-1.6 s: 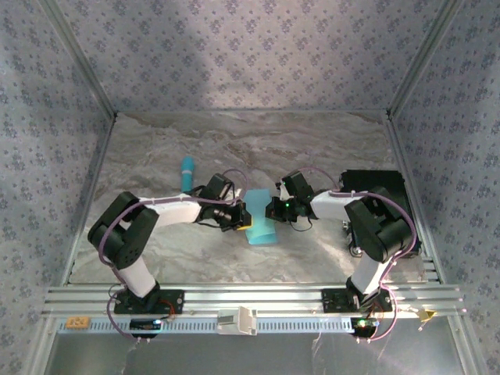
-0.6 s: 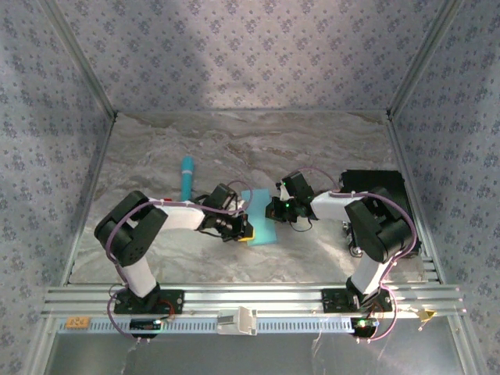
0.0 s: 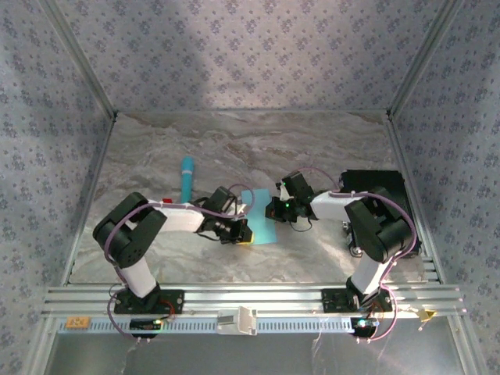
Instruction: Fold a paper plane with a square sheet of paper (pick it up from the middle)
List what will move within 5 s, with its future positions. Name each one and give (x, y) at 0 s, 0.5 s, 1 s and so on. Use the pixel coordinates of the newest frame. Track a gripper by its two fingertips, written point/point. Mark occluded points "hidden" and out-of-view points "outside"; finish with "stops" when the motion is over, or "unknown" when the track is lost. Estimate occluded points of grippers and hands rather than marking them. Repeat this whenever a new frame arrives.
robot's left gripper: (252, 242)/(252, 242) (250, 246)/(250, 246) (255, 224)/(255, 224) (251, 228)/(251, 228) (250, 217)/(250, 217) (247, 213)/(247, 213) (250, 200)/(250, 200) (246, 203)/(246, 203) (249, 206)/(249, 206) (247, 210)/(247, 210) (252, 197)/(252, 196)

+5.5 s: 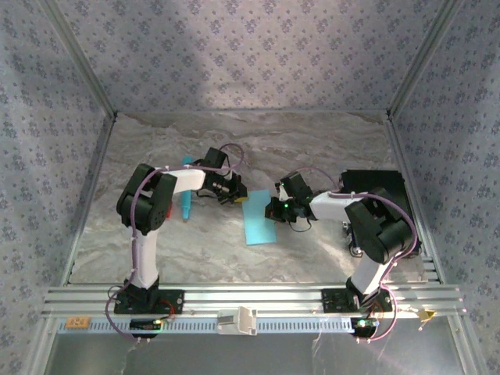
robot's left gripper: (247, 198)/(247, 198) (241, 187)/(241, 187) (251, 187)/(251, 187) (254, 196)/(254, 196) stops
robot's right gripper: (267, 216)/(267, 216) (267, 216)/(267, 216) (266, 215)/(268, 216) (273, 217)/(279, 219) (271, 236)/(279, 239) (269, 235)/(276, 238) (269, 235)/(276, 238) (269, 236)/(276, 239) (268, 234)/(274, 237) (264, 229)/(270, 232) (266, 229)/(272, 233)

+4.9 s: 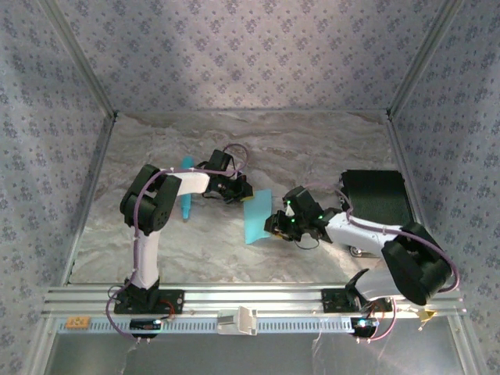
robot's right gripper: (265, 229)/(272, 232) (265, 231)/(272, 234) (262, 224)/(267, 227) (269, 233)/(278, 237) (264, 231)/(271, 235) (263, 228)/(270, 232) (259, 229)/(267, 233) (250, 239)/(258, 245) (252, 237)/(261, 244) (252, 236)/(261, 242) (250, 239)/(259, 246)

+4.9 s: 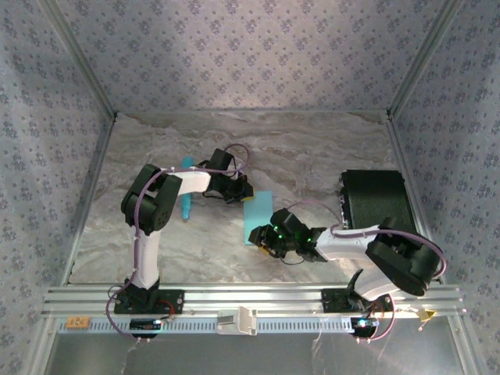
robot's left gripper: (254, 198)/(254, 198) (254, 198)/(254, 198) (254, 198)/(254, 198) (254, 198)/(254, 198) (254, 197)/(254, 197) (255, 198)/(255, 198) (253, 190)/(265, 185) (248, 208)/(258, 211) (257, 222)/(267, 232) (259, 224)/(271, 242) (260, 225)/(270, 241)
robot's right gripper: (250, 239)/(259, 246) (252, 235)/(261, 242) (260, 226)/(270, 233) (259, 217)/(268, 223) (260, 217)/(268, 223) (264, 217)/(267, 220) (264, 222)/(265, 222) (265, 216)/(267, 218) stops

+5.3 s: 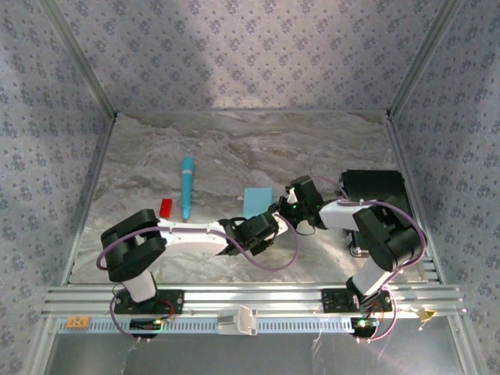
robot's left gripper: (261, 227)/(267, 238) (264, 233)/(264, 233) (265, 227)/(265, 227) (269, 221)/(269, 221) (264, 224)/(264, 224) (260, 221)/(260, 221) (258, 222)/(258, 222) (259, 222)/(259, 222) (257, 221)/(257, 221) stops
robot's right gripper: (266, 215)/(267, 216) (267, 211)/(270, 213) (286, 205)/(293, 211) (277, 226)/(277, 226) (275, 230)/(275, 230) (276, 230)/(276, 230) (275, 229)/(276, 230) (270, 229)/(270, 229) stops

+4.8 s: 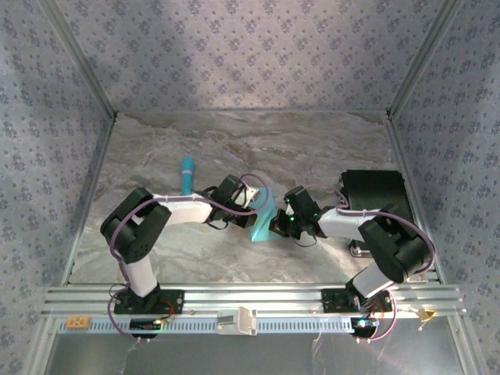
robot's right gripper: (270, 229)/(270, 229) (270, 229)/(271, 229) (271, 229)/(271, 229) (271, 229)/(271, 229) (271, 228)/(271, 228) (271, 218)/(271, 218) (262, 213)/(262, 213) (264, 219)/(264, 219) (268, 213)/(268, 213) (273, 213)/(273, 213) (278, 210)/(278, 210)

